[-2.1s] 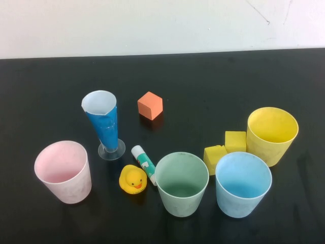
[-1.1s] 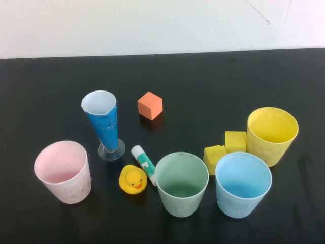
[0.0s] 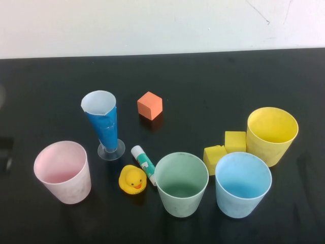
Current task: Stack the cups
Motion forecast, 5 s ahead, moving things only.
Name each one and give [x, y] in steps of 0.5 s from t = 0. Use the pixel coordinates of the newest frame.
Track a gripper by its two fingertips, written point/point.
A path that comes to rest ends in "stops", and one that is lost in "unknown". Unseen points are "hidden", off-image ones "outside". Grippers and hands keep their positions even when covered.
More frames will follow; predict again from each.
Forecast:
pink cup: [63, 172] [63, 172] [68, 173] [86, 169] [118, 158] [152, 151] [172, 154] [179, 170] [181, 174] stops
robot's left gripper: outside [12, 147]/[35, 146] [37, 159]/[55, 164] [48, 155]/[49, 155] [89, 132]/[90, 132] [125, 110]/[126, 111] [138, 131]/[139, 131] [134, 124]/[144, 130] [90, 58]/[91, 59] [39, 176]/[40, 176] [27, 224]/[27, 224]

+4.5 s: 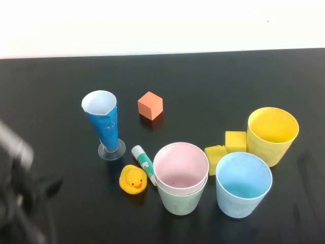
yellow cup: [272, 136] [272, 136] [272, 136] [277, 121] [271, 128] [258, 150] [244, 172] [242, 152] [243, 122] [226, 117] [213, 127]
light blue cup: [243, 185] [243, 185] [243, 185] [243, 185] [242, 185] [242, 185] [241, 185] [237, 161] [232, 131] [214, 126] [203, 136]
robot's left gripper: [39, 176]/[40, 176] [27, 224]/[27, 224] [30, 230]/[30, 230] [30, 230]/[30, 230] [30, 230]/[30, 230] [30, 227]/[30, 227] [32, 229]/[32, 229] [30, 228]/[30, 228] [28, 232]/[29, 233] stops
robot's right gripper: outside outside [288, 123]/[299, 108] [282, 129]/[284, 126] [302, 63]/[303, 62] [273, 140]/[273, 139] [260, 154]/[262, 148] [243, 176]/[246, 167] [256, 99]/[257, 96] [215, 112]/[216, 110] [205, 121]/[206, 118]

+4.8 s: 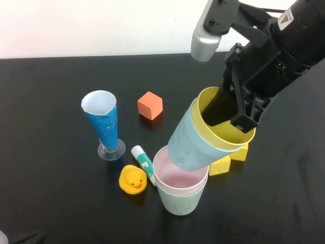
yellow cup: [216, 125] [209, 131] [190, 149] [176, 162] [181, 157] [181, 160] stops
light blue cup: [206, 134] [199, 140] [186, 157] [177, 169] [181, 164] [181, 167] stops
robot's left gripper: [28, 233]/[28, 233] [26, 232]/[26, 232] [26, 232]/[26, 232] [18, 234]/[18, 234] outside outside stops
robot's right gripper: [206, 119]/[207, 117] [200, 125]/[200, 123] [198, 120]/[201, 108] [266, 113]/[268, 102] outside outside outside outside outside outside outside

